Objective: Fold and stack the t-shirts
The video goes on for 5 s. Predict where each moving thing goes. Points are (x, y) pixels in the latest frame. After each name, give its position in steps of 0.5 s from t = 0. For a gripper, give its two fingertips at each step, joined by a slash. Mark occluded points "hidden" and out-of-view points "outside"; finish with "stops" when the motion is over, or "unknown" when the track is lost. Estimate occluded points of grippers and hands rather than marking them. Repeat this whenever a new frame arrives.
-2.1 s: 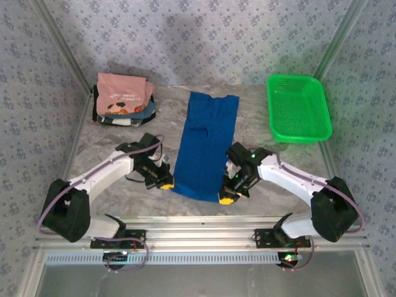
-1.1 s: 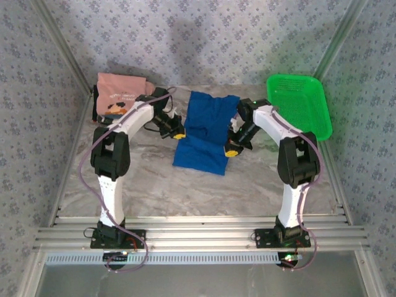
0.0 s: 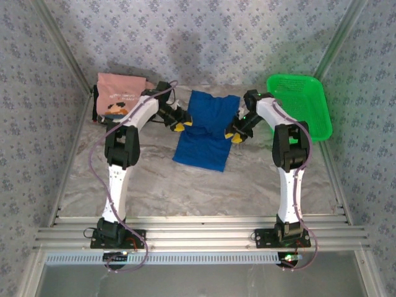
blue printed t-shirt: (206, 131) (206, 131) (206, 131) (206, 131) (206, 131) (206, 131) (206, 131) (204, 136) (202, 142) (199, 154) (197, 149)
robot's left gripper: (184, 129)/(191, 125) (177, 127)/(181, 124) (187, 138)/(188, 138) (192, 121)/(194, 120) (177, 123)/(187, 116) (169, 160)/(178, 153) (172, 162)/(180, 156) (179, 159)/(184, 155) (179, 166)/(179, 165) (171, 189)/(171, 189) (167, 166)/(168, 166)
robot's right gripper: (226, 138)/(232, 141) (226, 135)/(231, 138) (220, 142)/(221, 143) (218, 133)/(219, 134) (220, 139)/(228, 145) (213, 171)/(223, 177) (213, 170)/(222, 176) (215, 166)/(221, 171) (221, 169)/(221, 169) (217, 195)/(217, 195) (213, 168)/(213, 169)

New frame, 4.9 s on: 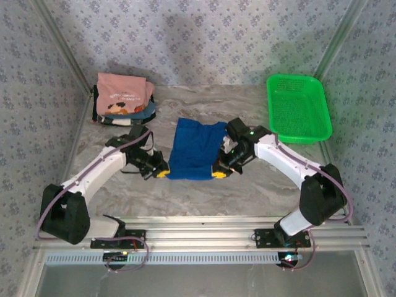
blue printed t-shirt: (197, 151) (197, 142) (198, 140) (199, 136) (200, 135) (200, 135) (200, 135) (201, 133) stops
robot's left gripper: (167, 173)/(168, 173) (172, 141)/(172, 141) (180, 125)/(181, 125) (185, 116)/(185, 115) (189, 115)/(190, 114) (179, 102)/(186, 94) (186, 104)/(187, 102) (194, 110)/(196, 109) (181, 108)/(184, 104) (166, 104)/(178, 100) (171, 123)/(184, 121)
robot's right gripper: (213, 175)/(214, 176) (215, 149)/(215, 149) (222, 141)/(223, 141) (225, 134)/(226, 135) (227, 134)/(228, 135) (235, 119)/(240, 125) (222, 128)/(223, 129) (226, 127)/(227, 127) (227, 118)/(230, 122) (232, 106)/(243, 114) (231, 120)/(244, 129)

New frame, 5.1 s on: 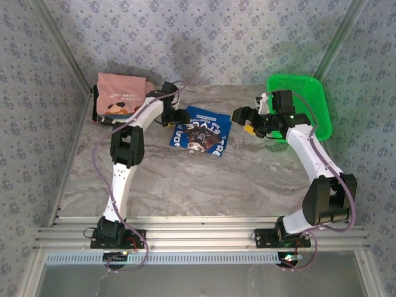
blue printed t-shirt: (202, 131) (202, 131) (205, 130) (185, 112) (166, 95) (148, 81) (135, 81) (123, 81) (119, 88) stops
robot's left gripper: (173, 125)/(186, 123) (178, 126)/(186, 125) (187, 119)/(187, 119) (167, 87)/(167, 87) (160, 82)/(160, 82) (146, 67)/(146, 67) (130, 64)/(130, 64) (104, 68)/(104, 68) (96, 83)/(100, 81) (80, 91)/(93, 82) (59, 76)/(77, 63)
robot's right gripper: (231, 119)/(244, 128) (232, 116)/(244, 124) (231, 113)/(244, 122) (230, 109)/(242, 118) (229, 110)/(241, 119) (228, 110)/(240, 120) (226, 112)/(237, 122) (221, 113)/(233, 124) (212, 114)/(225, 124) (209, 114)/(222, 125) (238, 113)/(254, 121)

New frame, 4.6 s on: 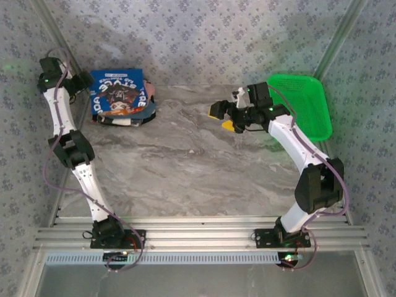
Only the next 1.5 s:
robot's left gripper: (77, 91)/(90, 81) (60, 85)/(80, 71) (103, 151)/(124, 143) (104, 145)/(125, 141)
robot's right gripper: (209, 115)/(222, 125) (252, 117)/(270, 125) (277, 143)/(297, 150) (265, 142)/(286, 144)

